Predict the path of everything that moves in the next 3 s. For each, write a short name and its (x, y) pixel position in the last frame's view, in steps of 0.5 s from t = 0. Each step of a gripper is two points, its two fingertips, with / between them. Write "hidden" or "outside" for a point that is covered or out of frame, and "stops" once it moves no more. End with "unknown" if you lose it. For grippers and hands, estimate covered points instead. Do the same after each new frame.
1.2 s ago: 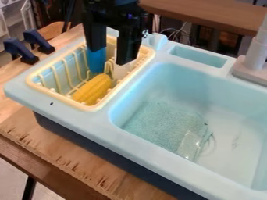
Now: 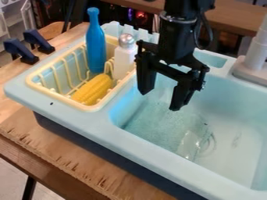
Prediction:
teal cloth: (166, 129) (167, 130) (176, 134) (197, 144) (216, 154) stops
black robot gripper: (144, 94)/(174, 110) (150, 109)/(178, 126) (164, 122)/(191, 141) (189, 133)/(219, 154) (210, 146)/(243, 170) (210, 144)/(244, 169) (210, 112)/(247, 137)

